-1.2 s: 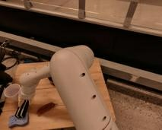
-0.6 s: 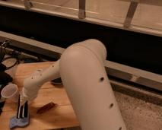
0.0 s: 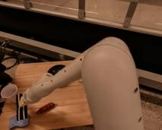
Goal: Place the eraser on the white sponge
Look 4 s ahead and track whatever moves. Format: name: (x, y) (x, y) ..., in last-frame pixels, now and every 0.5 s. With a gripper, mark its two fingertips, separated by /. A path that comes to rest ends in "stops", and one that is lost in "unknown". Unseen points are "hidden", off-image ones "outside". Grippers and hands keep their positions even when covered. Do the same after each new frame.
black eraser with white stripes: (22, 107) (21, 108) (21, 108) (20, 109) (20, 110) (19, 110) (19, 111) (19, 113) (31, 115)
light blue sponge: (19, 121) (19, 121) (19, 121) (19, 121) (19, 121) (19, 121) (19, 121) (19, 121) (16, 125)
robot's right gripper: (23, 105)/(24, 104) (19, 107)/(25, 105) (18, 108)/(25, 106) (17, 109)/(24, 106) (16, 109)/(24, 107) (16, 110)/(24, 108) (13, 112)/(25, 108) (12, 113)/(26, 108) (11, 113)/(25, 109)

